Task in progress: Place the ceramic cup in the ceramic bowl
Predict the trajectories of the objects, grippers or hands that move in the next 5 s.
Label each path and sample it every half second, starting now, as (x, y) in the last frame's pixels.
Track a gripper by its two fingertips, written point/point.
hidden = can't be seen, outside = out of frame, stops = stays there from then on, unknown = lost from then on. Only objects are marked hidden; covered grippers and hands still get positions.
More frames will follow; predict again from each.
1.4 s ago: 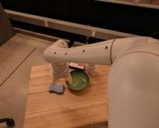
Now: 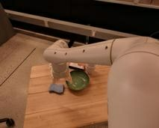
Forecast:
robot's right gripper: (55, 84)/(71, 83) (55, 84)/(71, 83) (56, 78)/(70, 74) (56, 69)/(68, 60) (58, 69)/(70, 61) (68, 66)/(79, 59) (74, 66)/(85, 59) (75, 67)/(86, 60) (76, 64)/(87, 59) (78, 68)/(89, 63) (84, 70)/(88, 69)

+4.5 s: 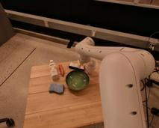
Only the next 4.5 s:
white cup: (91, 66) (91, 67) (95, 64) (89, 60) (78, 65) (75, 70) (74, 71) (74, 73) (74, 75) (73, 76)
robot's right gripper: (78, 68)/(89, 63) (84, 70)/(88, 69) (89, 66)/(90, 65) (82, 62)/(83, 62) (71, 66)/(72, 65) (69, 71)/(70, 71) (69, 73)/(70, 72) (71, 75)/(72, 75) (72, 77)/(74, 75) (63, 81)/(74, 75)

